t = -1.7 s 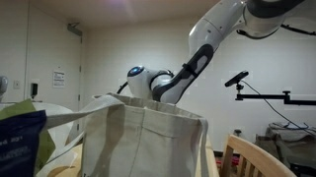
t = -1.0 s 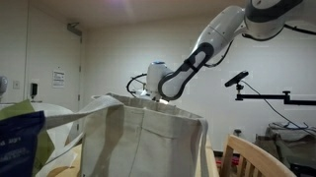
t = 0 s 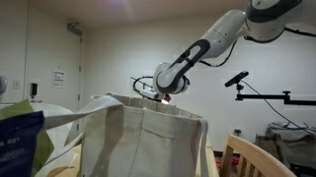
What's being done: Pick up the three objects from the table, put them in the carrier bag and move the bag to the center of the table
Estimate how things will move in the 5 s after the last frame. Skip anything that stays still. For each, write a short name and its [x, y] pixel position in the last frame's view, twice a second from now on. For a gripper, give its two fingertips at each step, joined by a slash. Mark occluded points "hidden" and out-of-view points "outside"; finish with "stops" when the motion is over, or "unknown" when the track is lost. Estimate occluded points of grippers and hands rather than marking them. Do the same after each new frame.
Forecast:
gripper: [145, 128]/[146, 128] [149, 112]/[150, 112] [150, 103]/[154, 101] [148, 110]/[159, 103] [152, 122]/[166, 114] [149, 122]/[164, 116] [145, 126]/[160, 120] [141, 126]/[156, 120] [134, 117]/[149, 112] [136, 129]/[152, 123] [138, 134]/[153, 129]

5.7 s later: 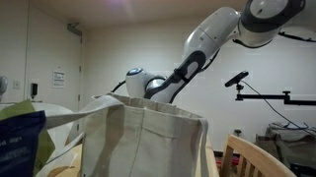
blue Swiss Miss box: hidden hidden hidden [113, 83] [101, 84] [84, 86] [67, 88] [41, 58] [20, 34] [19, 42] [13, 22]
gripper: [142, 134]/[147, 132] [134, 122]/[137, 121] [122, 97]/[126, 96] [114, 78]/[118, 77] [94, 62]/[100, 61] [91, 64]/[97, 63] [64, 77]/[72, 77] [24, 47]/[36, 48] outside outside/[4, 10] outside

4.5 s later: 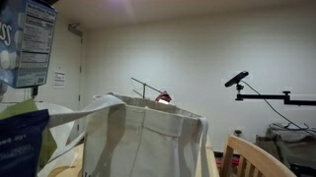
blue Swiss Miss box: [19, 42] [13, 21] [12, 2] [39, 1] [49, 2] [91, 4] [169, 20] [192, 27] [194, 36] [202, 45] [203, 46]
gripper: outside/[2, 10] outside outside outside outside outside outside outside [189, 9]/[196, 12] [196, 28]/[203, 33] [197, 27]/[204, 32]

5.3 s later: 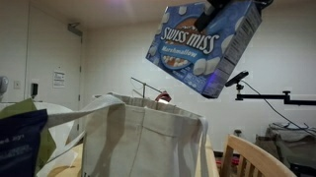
blue Swiss Miss box: [203, 45] [203, 45] [203, 45] [202, 47] [191, 54] [181, 71] [180, 74] [183, 59] [179, 59] [174, 73] [172, 83]
gripper: [197, 27]/[204, 32] [197, 27]/[204, 32] [197, 27]/[204, 32] [197, 29]/[203, 34] [183, 23]/[190, 31] [177, 53]/[183, 58] [177, 57]/[183, 62] [181, 35]/[187, 40] [177, 45]/[182, 48] [172, 69]/[177, 71] [171, 71]/[176, 73]

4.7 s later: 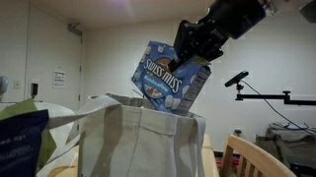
blue Swiss Miss box: [171, 80] [173, 86] [175, 99] [165, 107] [146, 112] [132, 120] [135, 134] [136, 141] [136, 147] hidden hidden
beige canvas carrier bag: [140, 141] [140, 141] [146, 140] [147, 139] [138, 140] [130, 141] [132, 142] [135, 141] [131, 142] stops
gripper: [170, 69]/[175, 70] [172, 74]/[178, 76] [175, 91]/[180, 91] [165, 100]/[171, 100] [137, 103]/[145, 102] [125, 123]/[134, 121] [127, 149]/[136, 146] [122, 173]/[150, 160] [119, 143]/[158, 122] [126, 30]/[164, 36] [149, 16]/[171, 23]

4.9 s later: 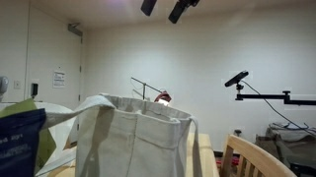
gripper: [145, 11]/[170, 20] [165, 32]/[177, 36] [156, 44]/[175, 51] [154, 39]/[174, 48] [157, 40]/[175, 50] [158, 43]/[177, 53] [159, 53]/[175, 62] [154, 63]/[169, 72] [147, 70]/[162, 79] [146, 79]/[161, 86] [146, 81]/[161, 88]

